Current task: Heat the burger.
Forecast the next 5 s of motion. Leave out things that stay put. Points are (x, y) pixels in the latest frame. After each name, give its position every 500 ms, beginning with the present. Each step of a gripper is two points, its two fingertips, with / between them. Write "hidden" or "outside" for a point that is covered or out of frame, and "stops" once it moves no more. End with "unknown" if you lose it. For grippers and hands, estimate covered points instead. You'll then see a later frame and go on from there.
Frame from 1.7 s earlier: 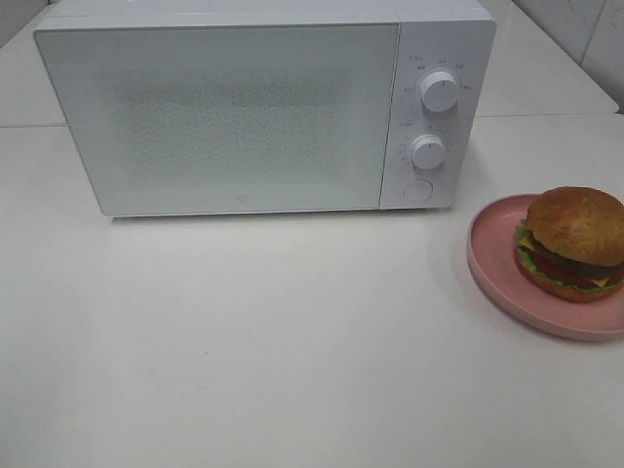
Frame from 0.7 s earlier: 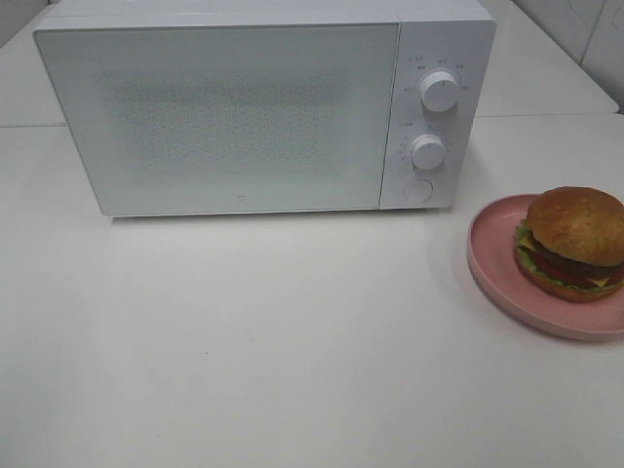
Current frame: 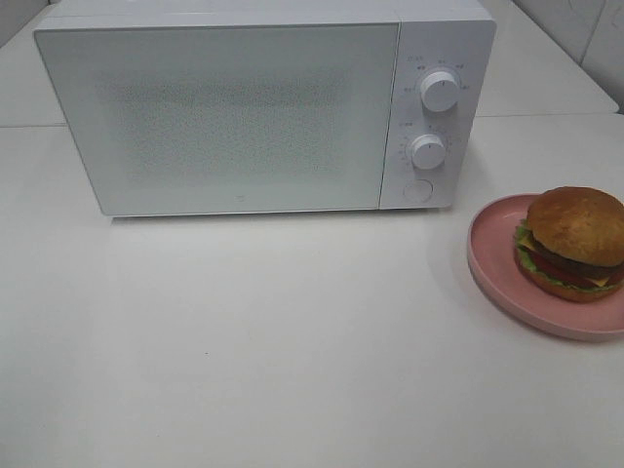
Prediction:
right gripper: outside outside outside outside outside outside (501, 137)/(518, 119) (404, 170)/(419, 159) (388, 193)/(395, 188) (388, 189)/(392, 184) (398, 189)/(402, 184)

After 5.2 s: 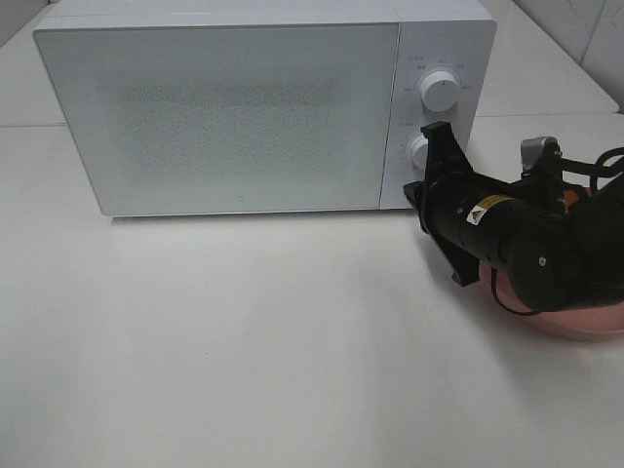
white microwave door: (230, 121) (230, 121) (230, 121) (230, 121) (230, 121) (222, 137) (213, 158) (171, 190) (139, 211) (135, 214) (135, 214)
right gripper: (404, 190)/(408, 185) (411, 189)/(415, 184) (412, 190)/(416, 185) (412, 192)/(416, 187) (411, 192)/(415, 187) (411, 192)/(415, 187) (410, 191)/(414, 186) (404, 190)/(408, 186) (365, 195)/(370, 190) (339, 204)/(342, 197) (357, 209)/(364, 199)

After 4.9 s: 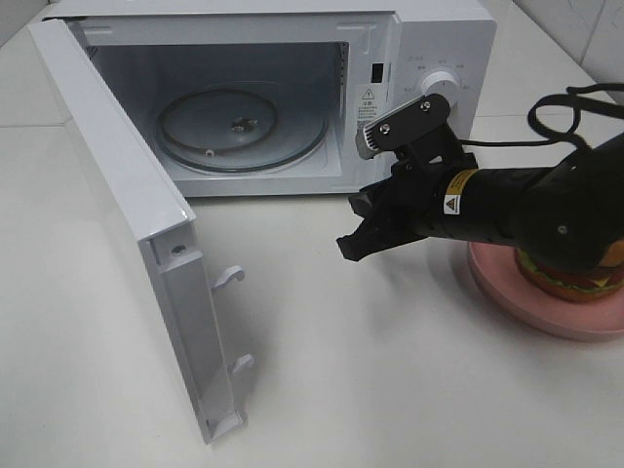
pink plate: (568, 267) (568, 267) (568, 267) (568, 267) (568, 267) (567, 268) (562, 269) (556, 270) (523, 278) (478, 290) (378, 279)
burger: (574, 244) (574, 244) (574, 244) (574, 244) (574, 244) (571, 244) (566, 242) (562, 240) (526, 246) (474, 253) (378, 245)
right gripper: (351, 206)/(353, 198) (381, 220)/(409, 205) (412, 243)/(465, 222) (437, 285)/(506, 257) (435, 304)/(498, 274) (438, 314)/(491, 284) (454, 311)/(488, 289) (479, 304)/(487, 295) (476, 315)/(483, 304) (465, 327)/(469, 312) (414, 317)/(414, 302)

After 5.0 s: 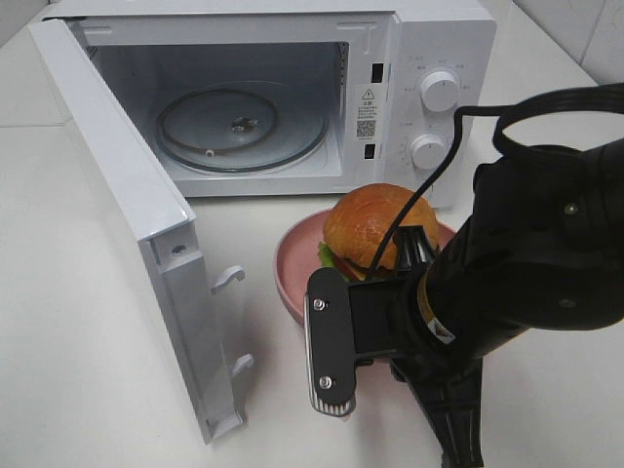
pink plate: (378, 279) (339, 271) (295, 247) (276, 201) (253, 171) (230, 159) (230, 142) (249, 131) (259, 132) (260, 135) (259, 137)
burger: (378, 245) (333, 239) (288, 214) (270, 167) (248, 137) (223, 127) (228, 113) (253, 102) (266, 103) (268, 108) (268, 110)
right gripper: (414, 317)/(414, 302) (398, 297)/(398, 283) (365, 273)/(364, 258) (342, 225)/(342, 211) (315, 192)/(315, 179) (283, 179)/(284, 166) (271, 165)/(272, 153) (275, 157)/(276, 145) (275, 162)/(280, 147) (268, 173)/(284, 154) (261, 191)/(294, 173)

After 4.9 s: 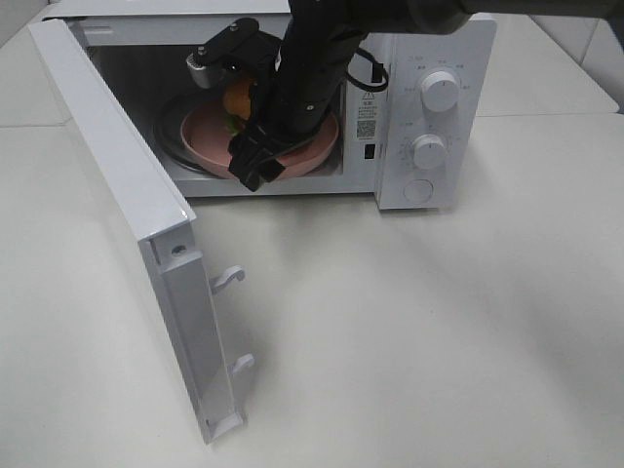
right gripper: (253, 188)/(283, 172) (292, 203)/(339, 179) (332, 218)/(395, 187) (482, 198)/(556, 173) outside outside outside outside outside outside outside

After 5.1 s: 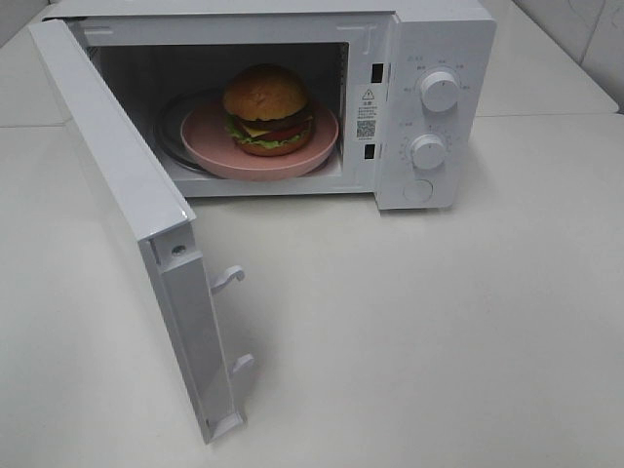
white microwave door: (135, 214) (135, 214) (135, 214) (135, 214) (135, 214) (178, 174) (221, 134) (230, 123) stops
left gripper: outside outside outside outside (69, 151)/(66, 168) (133, 129)/(130, 146) (198, 108)/(194, 124) (312, 101)/(307, 119) (377, 102)/(370, 120) (347, 115)/(334, 140) (212, 108)/(198, 128)

